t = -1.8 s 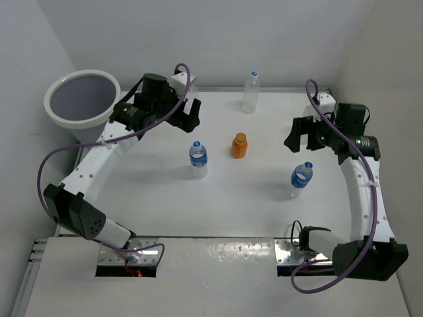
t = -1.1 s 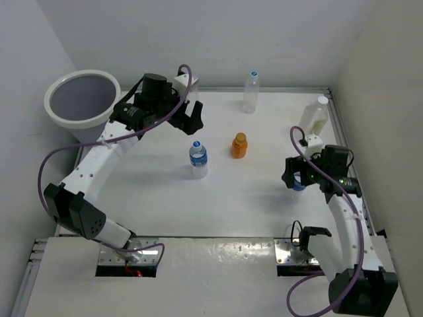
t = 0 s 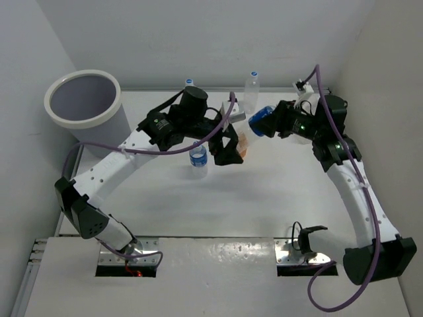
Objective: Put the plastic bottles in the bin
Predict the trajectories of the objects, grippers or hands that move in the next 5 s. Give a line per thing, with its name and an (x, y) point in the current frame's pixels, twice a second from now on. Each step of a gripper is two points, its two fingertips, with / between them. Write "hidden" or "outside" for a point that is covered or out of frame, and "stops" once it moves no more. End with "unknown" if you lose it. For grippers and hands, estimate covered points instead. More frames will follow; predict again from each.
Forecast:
blue-label water bottle: (256, 127) (250, 111) (245, 118) (242, 127) (236, 117) (152, 73) (84, 59) hidden hidden hidden hidden
blue-label water bottle: (198, 159) (198, 159) (198, 159) (198, 159) (198, 159) (198, 159) (198, 159) (198, 159) (198, 159) (198, 159) (199, 139)
robot's left gripper: (238, 139)/(243, 162) (241, 134)/(252, 157) (235, 127)/(246, 150) (226, 119)/(237, 140) (229, 129)/(237, 145) (165, 87)/(179, 92) (76, 74)/(92, 71) (77, 93)/(96, 88) (82, 85)/(105, 80) (85, 79)/(109, 77) (137, 89)/(155, 101)
robot's right gripper: (252, 124)/(260, 123) (242, 108)/(250, 108) (242, 114)/(251, 114) (239, 124)/(247, 124) (233, 120)/(239, 120) (231, 81)/(241, 82) (198, 119)/(210, 113) (190, 138)/(202, 125) (191, 155)/(202, 139) (195, 148)/(198, 144) (199, 133)/(203, 129)

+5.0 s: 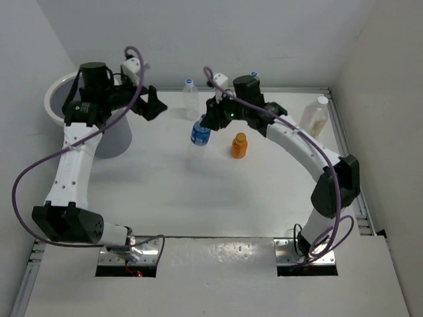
blue-label water bottle: (200, 137) (195, 131) (189, 123) (129, 90) (82, 87) (90, 108) (94, 112) stops
small orange bottle: (239, 145) (239, 145) (239, 145) (239, 145) (239, 145) (239, 145) (238, 147) (222, 130) (204, 116) (199, 122) (167, 90)
robot's left gripper: (149, 92)/(166, 106) (189, 108)/(201, 129) (192, 111)/(206, 128) (132, 69)/(151, 75) (65, 70)/(85, 68) (65, 81)/(91, 78) (66, 77)/(92, 75) (159, 102)/(174, 117) (189, 122)/(202, 141) (186, 115)/(203, 134) (174, 108)/(189, 120)
robot's right gripper: (201, 124)/(205, 120) (203, 109)/(206, 106) (201, 106)/(204, 104) (213, 100)/(226, 96) (225, 134)/(242, 125) (228, 143)/(245, 131) (235, 141)/(242, 137) (224, 119)/(230, 116) (206, 108)/(212, 105) (199, 115)/(204, 112) (199, 107)/(207, 104)

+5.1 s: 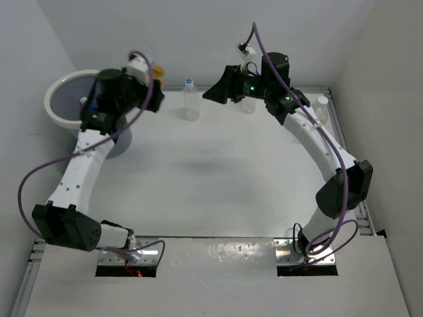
small orange bottle: (156, 78) (95, 78) (98, 102) hidden hidden hidden hidden hidden hidden hidden hidden
clear bottle with blue cap: (191, 100) (191, 100) (191, 100) (191, 100) (192, 97) (197, 88) (216, 69) (205, 94) (166, 81) (82, 54) (86, 92)
robot's left gripper: (147, 88)/(164, 96) (84, 82)/(101, 79) (82, 98)/(103, 94) (86, 93)/(108, 91) (87, 93)/(108, 90) (76, 71)/(100, 71) (173, 90)/(188, 107) (203, 100)/(217, 116) (195, 95)/(204, 101) (72, 54)/(89, 52) (72, 84)/(95, 79)
robot's right gripper: (204, 95)/(214, 93) (199, 82)/(214, 79) (185, 95)/(201, 89) (181, 90)/(198, 83) (181, 88)/(189, 84) (187, 86)/(196, 82) (212, 51)/(219, 48) (199, 80)/(204, 79) (205, 73)/(211, 74) (245, 58)/(256, 59) (242, 81)/(257, 78)

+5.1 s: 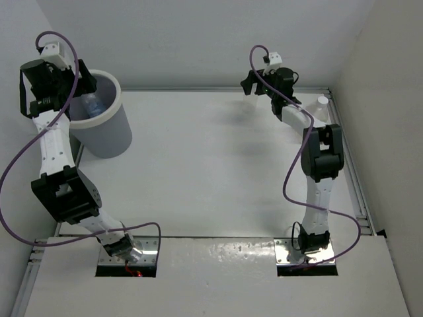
clear bottle with blue cap: (89, 98) (85, 106) (85, 107) (85, 107) (85, 107) hidden (85, 107) (85, 107) hidden hidden (83, 108)
clear bottle with blue cap: (251, 92) (249, 89) (249, 89) (224, 90) (213, 103) (152, 69) (90, 69) (94, 95) (96, 96) hidden (96, 92)
large white-capped juice bottle: (313, 120) (313, 120) (313, 120) (313, 120) (313, 120) (313, 120) (313, 120) (313, 120) (311, 118) (302, 115) (263, 105)
robot's left gripper: (72, 83)/(95, 79) (84, 69)/(109, 72) (115, 72)/(138, 81) (189, 95)/(203, 111) (211, 102)/(224, 117) (163, 77)/(172, 80) (79, 71)/(93, 70) (90, 81)/(114, 81) (106, 66)/(133, 72) (142, 79)/(160, 90) (216, 112)/(222, 133)
robot's right gripper: (242, 82)/(258, 79) (246, 79)/(251, 78) (247, 81)/(252, 80) (228, 76)/(231, 74) (216, 88)/(217, 86) (240, 73)/(248, 70) (309, 68)/(327, 71) (317, 89)/(339, 88) (306, 114)/(326, 114) (301, 109)/(314, 108) (245, 118)/(249, 105)

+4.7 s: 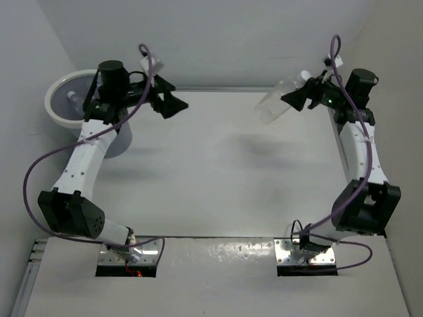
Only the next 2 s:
large white-capped juice bottle: (282, 98) (248, 112) (195, 103) (90, 55) (91, 76)
robot's left gripper: (177, 89)/(189, 105) (227, 123)/(232, 145) (209, 108)/(216, 122) (66, 44)/(89, 44) (84, 80)/(105, 77)
robot's right gripper: (283, 96)/(293, 91) (237, 128)/(238, 114) (244, 115)/(250, 101) (284, 94)/(295, 91) (281, 100)/(293, 97)

